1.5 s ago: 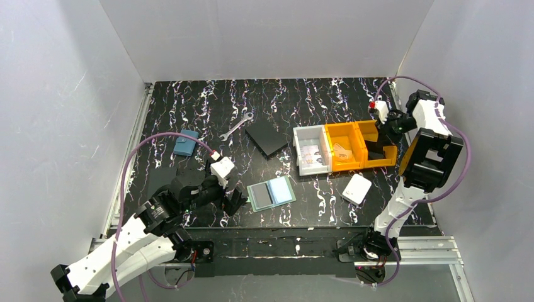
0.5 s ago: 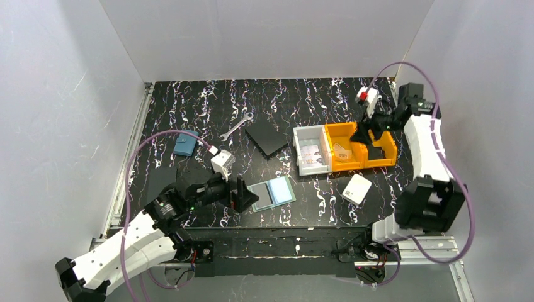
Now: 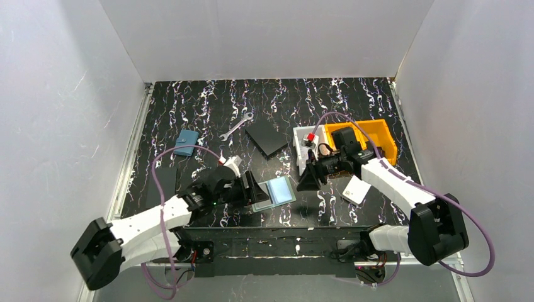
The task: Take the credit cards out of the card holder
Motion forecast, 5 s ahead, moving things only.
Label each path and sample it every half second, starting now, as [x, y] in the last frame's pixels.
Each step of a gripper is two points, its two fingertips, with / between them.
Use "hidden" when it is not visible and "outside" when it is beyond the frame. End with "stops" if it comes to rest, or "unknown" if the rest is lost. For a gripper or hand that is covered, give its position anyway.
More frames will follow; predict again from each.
light blue-green card holder: [272, 194] [272, 194] [272, 194] [272, 194] [274, 193] [275, 192] [275, 191] [275, 188] [273, 184] stops
black credit card: [263, 195] [263, 195] [263, 195] [264, 195] [266, 195] [267, 194] [268, 192] [267, 189] [266, 187] stops
robot's right gripper: [296, 188]/[298, 181] [284, 185]/[287, 182] [272, 190]/[273, 189] [271, 196]/[274, 195] [271, 196]/[275, 194] [272, 193]/[275, 193] [275, 191]/[275, 191] [275, 189]/[275, 189] [274, 187]/[274, 187] stops

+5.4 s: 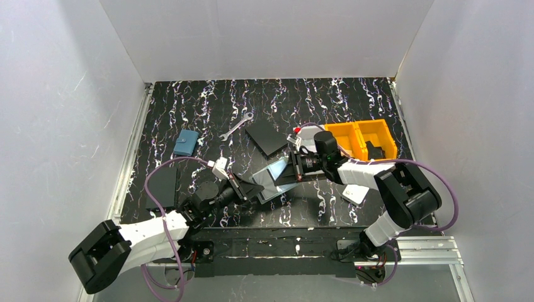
light blue-green card holder: [274, 181] [277, 180] [280, 180] [283, 179] [285, 176] [287, 173] [289, 171] [289, 172] [289, 173] [282, 177] [274, 187]
black credit card: [266, 184] [268, 184] [272, 183] [274, 181] [277, 179] [279, 177] [280, 175] [280, 176] [280, 176] [283, 175] [285, 176]
robot's left gripper: [263, 186]/[263, 186] [264, 189]/[264, 189] [271, 188]/[271, 188] [273, 184]/[273, 184] [274, 182]/[274, 182] [274, 181]/[274, 181] [271, 181]/[272, 182] [274, 179]/[275, 180] [269, 178]/[270, 179] [264, 181]/[264, 181] [257, 192]/[257, 192]
robot's right gripper: [274, 183]/[274, 183] [281, 181]/[280, 176] [282, 182]/[282, 178] [283, 178]/[284, 174] [283, 174]/[283, 173] [284, 172]/[284, 172] [287, 170]/[287, 170] [287, 170]/[287, 170] [288, 170]/[288, 170] stops

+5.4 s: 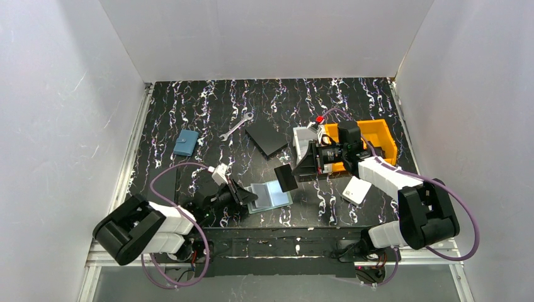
black credit card: [285, 178] [286, 178] [286, 179] [285, 177] [284, 175] [288, 164] [293, 152] [295, 158] [289, 164] [284, 171] [281, 186]
robot's left gripper: [256, 196]/[257, 195] [249, 186]/[254, 184] [257, 179]/[269, 180] [278, 176]/[284, 177] [282, 178]/[282, 178] [281, 174]/[281, 174] [267, 172]/[273, 169] [278, 167]/[274, 149] [287, 168]/[286, 153] [286, 158]/[286, 158] [274, 174]/[275, 174]
robot's right gripper: [291, 172]/[291, 172] [292, 171]/[292, 171] [292, 173]/[292, 173] [292, 173]/[292, 173] [293, 178]/[293, 173] [290, 185]/[289, 178] [295, 167]/[295, 167] [309, 152]/[309, 152] [300, 154]/[300, 154] [293, 159]/[292, 157] [297, 184]/[292, 157]

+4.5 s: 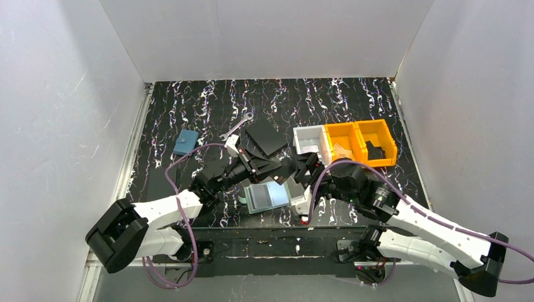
black credit card: [284, 170] [281, 186] [279, 196] [279, 195] [292, 185] [343, 144] [376, 136] [392, 133] [385, 139] [378, 147] [375, 151]
robot's left gripper: [281, 163]/[281, 163] [274, 186]/[274, 187] [277, 193]/[278, 193] [279, 193]/[279, 194] [236, 169]/[252, 188] [229, 181]/[246, 196] [233, 188]/[250, 199] [235, 190]/[251, 200] stops
robot's right gripper: [298, 178]/[291, 158] [292, 198]/[288, 170] [282, 207]/[281, 183] [281, 195]/[281, 195] [303, 178]/[303, 178] [365, 134]/[365, 134] [400, 129]/[400, 129] [399, 132]/[399, 132] [391, 139]/[391, 139] [380, 144]/[380, 144] [378, 149]/[378, 149]

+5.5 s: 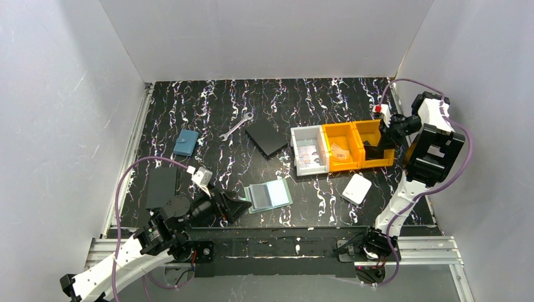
robot's left gripper: [236, 192]/[251, 201] [236, 192]/[251, 201] [223, 184]/[241, 190] [206, 161]/[228, 158] [210, 168]/[229, 161] [198, 160]/[217, 147] [193, 140]/[215, 136] [193, 154]/[215, 151] [197, 163]/[218, 160] stops
robot's right gripper: [376, 149]/[376, 148] [377, 136]/[380, 132] [364, 136]/[378, 125] [358, 129]/[376, 122] [358, 130]/[377, 126] [366, 112]/[385, 112] [385, 87]/[409, 90] [383, 90]/[405, 96] [381, 95]/[404, 101] [381, 100]/[404, 105] [379, 104]/[402, 109]

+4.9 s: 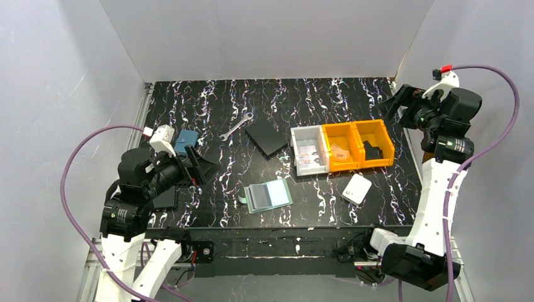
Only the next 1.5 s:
robot's left gripper: [200, 167]/[220, 164] [204, 171]/[223, 167] [205, 172]/[224, 169] [207, 175]/[225, 172]

